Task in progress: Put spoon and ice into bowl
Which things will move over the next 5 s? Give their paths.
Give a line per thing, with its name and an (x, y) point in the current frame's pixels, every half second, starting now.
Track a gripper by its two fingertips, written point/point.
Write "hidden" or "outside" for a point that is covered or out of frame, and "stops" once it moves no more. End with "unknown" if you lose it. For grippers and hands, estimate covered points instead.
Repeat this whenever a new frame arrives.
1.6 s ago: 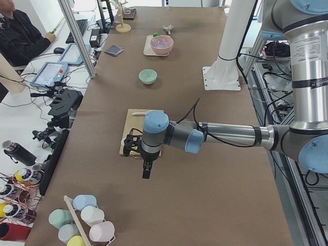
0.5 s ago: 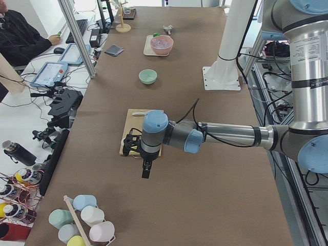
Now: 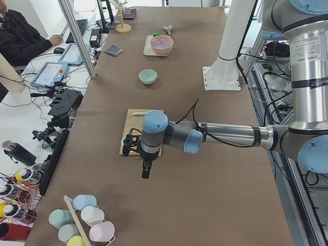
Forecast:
robot's left gripper: (145, 176)/(148, 158) (145, 176)/(148, 158) (144, 174)/(147, 157) (133, 164)/(138, 147) (124, 148)/(130, 133) (118, 126)/(123, 113) (124, 116)/(127, 104) (131, 116)/(132, 105) (135, 117)/(137, 107) (136, 117)/(138, 111) (138, 116)/(138, 113)
robot's right gripper: (168, 6)/(169, 1) (168, 6)/(169, 1) (168, 5)/(168, 1) (163, 4)/outside (158, 8)/(156, 4) (155, 11)/(153, 8) (152, 17)/(151, 14) (149, 22)/(148, 18) stops

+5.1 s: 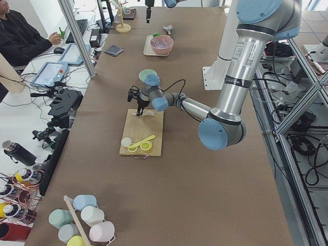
white spoon: (143, 113) (142, 104) (140, 96) (139, 89) stops
robot's left gripper: (138, 116)/(138, 114) (139, 112)/(139, 111) (136, 99)/(136, 98) (134, 91)/(134, 90) stops
robot's right gripper: (148, 24)/(148, 20) (148, 24)/(147, 20) (147, 27)/(147, 24) (152, 35)/(151, 30) (160, 40)/(155, 35) (163, 45)/(158, 41) (163, 48)/(158, 43) (162, 48)/(159, 45) (161, 49)/(159, 47) stops

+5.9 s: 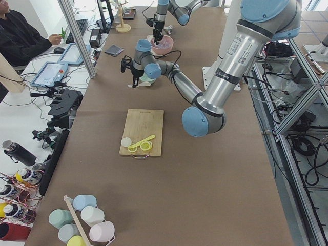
white spoon: (139, 85) (140, 80) (140, 74) (141, 71) (142, 73) (144, 74) hidden hidden hidden hidden hidden
clear ice cube: (156, 44) hidden hidden hidden hidden (147, 51) (148, 53) (149, 56) (150, 60) (150, 65) (149, 72)
robot's left gripper: (134, 87)/(134, 86) (135, 78)/(135, 77) (135, 74)/(135, 73) (137, 72)/(137, 71) (140, 74)/(140, 68) (130, 79)/(131, 69) (113, 90)/(118, 79) (107, 98)/(113, 86) (106, 100)/(113, 88) (108, 101)/(115, 90) (108, 118)/(114, 106)
robot's right gripper: (157, 45)/(156, 44) (153, 41)/(151, 40) (150, 40)/(149, 39) (149, 40)/(148, 39) (150, 42)/(149, 40) (148, 48)/(147, 47) (147, 61)/(147, 59) (150, 70)/(149, 68) (149, 69)/(148, 64) (151, 46)/(150, 41) (155, 19)/(154, 14)

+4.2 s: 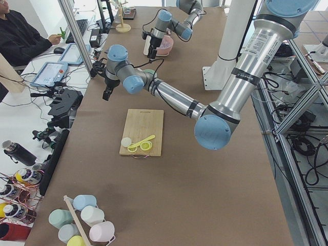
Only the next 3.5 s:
clear ice cube: (151, 61) (150, 68) (149, 75) (148, 79) stops
robot's left gripper: (107, 100)/(113, 88) (108, 107)/(114, 95) (108, 135)/(115, 123) (124, 167)/(130, 151) (143, 185)/(146, 166) (142, 177)/(144, 158) stops
robot's right gripper: (150, 62)/(148, 57) (153, 30)/(152, 25) (159, 11)/(156, 5) (166, 4)/outside (170, 4)/outside stops

